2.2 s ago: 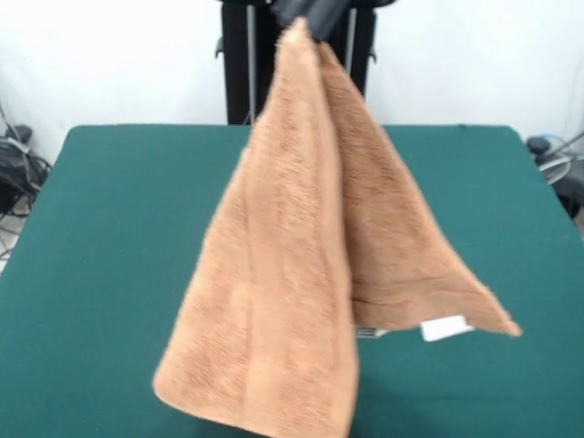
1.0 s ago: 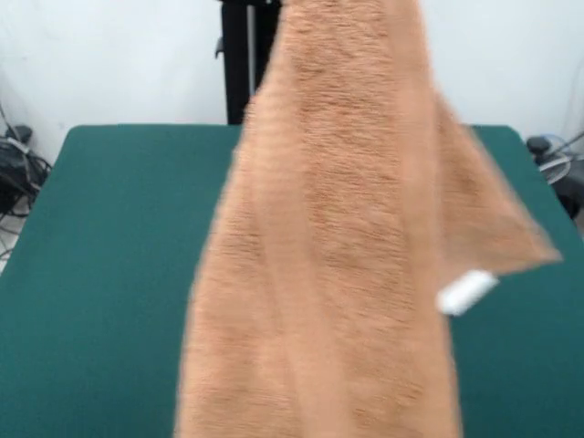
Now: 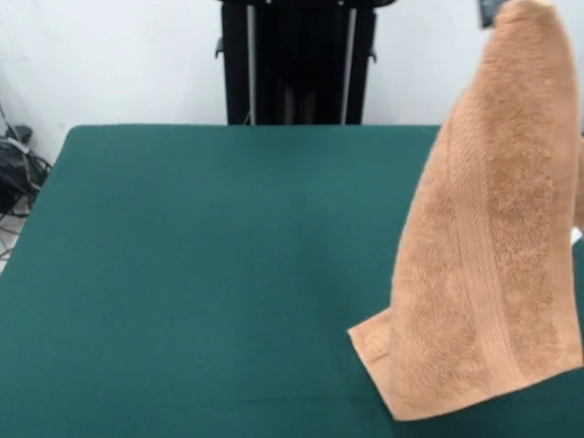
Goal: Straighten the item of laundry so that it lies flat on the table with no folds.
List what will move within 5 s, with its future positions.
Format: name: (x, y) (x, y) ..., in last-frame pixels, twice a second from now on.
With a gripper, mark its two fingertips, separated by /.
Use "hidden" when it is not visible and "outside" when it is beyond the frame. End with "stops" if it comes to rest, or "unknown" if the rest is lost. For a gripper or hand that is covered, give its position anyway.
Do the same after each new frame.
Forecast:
orange towel: (495, 248) (494, 199) (476, 158) (428, 140) (427, 140) (372, 154) (326, 161) (311, 174) (312, 187) (318, 192) (328, 191)
gripper: (515, 10)/(515, 10) outside outside outside outside outside outside (267, 27)/(267, 27) (293, 52)/(293, 52) (317, 55)/(317, 55) (337, 48)/(337, 48)

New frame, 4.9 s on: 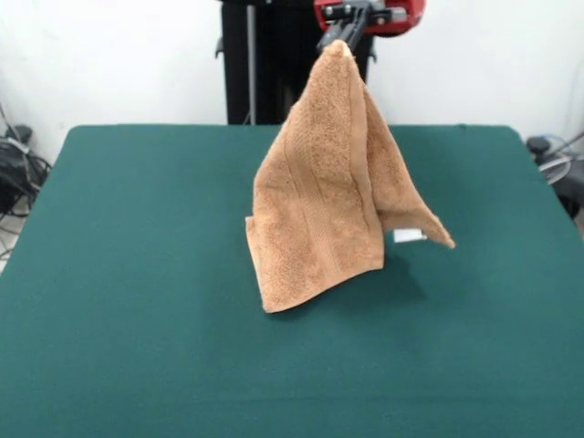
orange towel: (328, 189) (327, 198) (301, 266) (296, 279) stops
gripper: (336, 47)/(336, 47) (342, 64)/(339, 63) (362, 83)/(319, 75) (355, 92)/(314, 79) (371, 89)/(325, 73) (345, 91)/(299, 71) (286, 75)/(244, 52) (337, 89)/(289, 70) (294, 131)/(250, 114) (302, 194)/(260, 183) (327, 220)/(288, 212)

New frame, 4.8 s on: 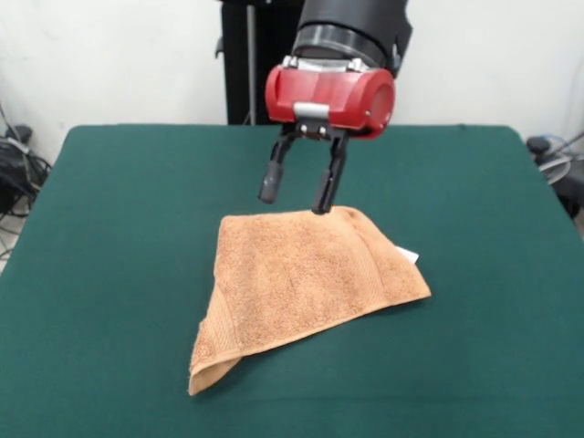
orange towel: (296, 279) (296, 279) (296, 279) (296, 279) (296, 279) (296, 279) (295, 280) (296, 283) (298, 287) (299, 293) (313, 319)
gripper: (319, 216)/(280, 208) (351, 227)/(313, 221) (359, 249)/(324, 243) (370, 258)/(336, 250) (373, 233)/(346, 220) (387, 237)/(362, 223) (383, 258)/(360, 244) (375, 280)/(353, 266) (375, 293)/(353, 280) (382, 308)/(359, 294) (403, 346)/(379, 333)

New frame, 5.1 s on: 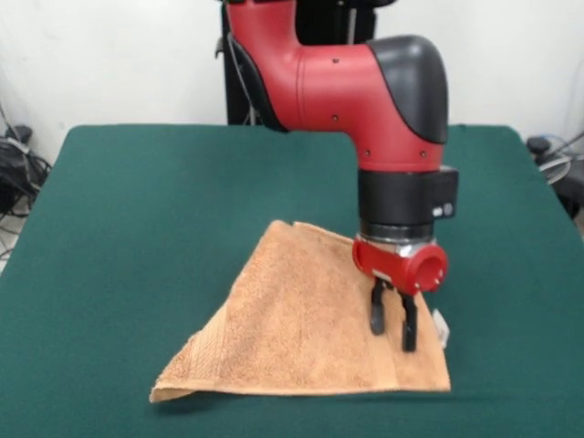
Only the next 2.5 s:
orange towel: (316, 325) (337, 370) (367, 391) (380, 398) (418, 407) (468, 419)
gripper: (406, 351)/(381, 337) (456, 421)/(429, 406) outside/(472, 433) outside/(482, 434) outside outside

